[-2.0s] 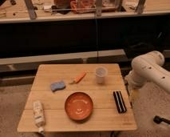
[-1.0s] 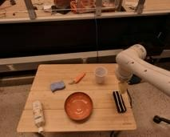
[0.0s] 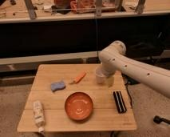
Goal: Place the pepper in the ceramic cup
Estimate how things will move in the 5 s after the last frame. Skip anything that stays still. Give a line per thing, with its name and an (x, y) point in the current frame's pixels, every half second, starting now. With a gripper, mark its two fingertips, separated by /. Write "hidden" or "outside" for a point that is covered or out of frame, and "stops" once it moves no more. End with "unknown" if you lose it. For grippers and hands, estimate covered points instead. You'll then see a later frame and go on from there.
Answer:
robot's right gripper: (109, 84)/(100, 67) (108, 82)/(98, 66) (106, 80)/(95, 65) (103, 79)/(91, 65) (99, 79)/(88, 66) (98, 78)/(86, 66) (97, 77)/(84, 66) (96, 76)/(82, 66) (93, 76)/(80, 66) (91, 76)/(78, 67) (90, 77)/(77, 68)

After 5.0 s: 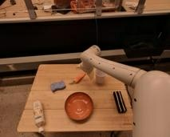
robot's right gripper: (90, 77)/(77, 68) (88, 78)/(76, 69) (88, 79)/(76, 70) (87, 79)/(75, 70) (87, 80)/(75, 71) (87, 80)/(74, 72) (87, 80)/(74, 73) (86, 80)/(73, 74) stops

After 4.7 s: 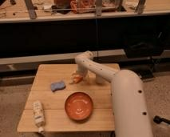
orange pepper with green stem: (79, 78) (79, 78) (79, 78) (79, 78) (79, 78) (79, 79) (80, 79) (84, 75) (87, 72) (90, 70) (95, 68)
robot's right gripper: (86, 80)/(72, 75) (86, 80)/(72, 75) (86, 80)/(72, 75) (86, 80)/(73, 75) (85, 80)/(74, 75) (83, 79)/(77, 76) (81, 77)/(80, 76) (83, 73)/(82, 73) (88, 71)/(87, 70) (91, 68)/(90, 67) (95, 66)/(94, 66)

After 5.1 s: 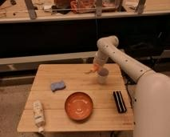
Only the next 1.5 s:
orange pepper with green stem: (95, 67) (100, 68) (101, 68) (102, 68)
robot's right gripper: (96, 66)/(95, 66) (100, 67)/(100, 66) (103, 68)/(101, 66) (106, 70)/(99, 63)

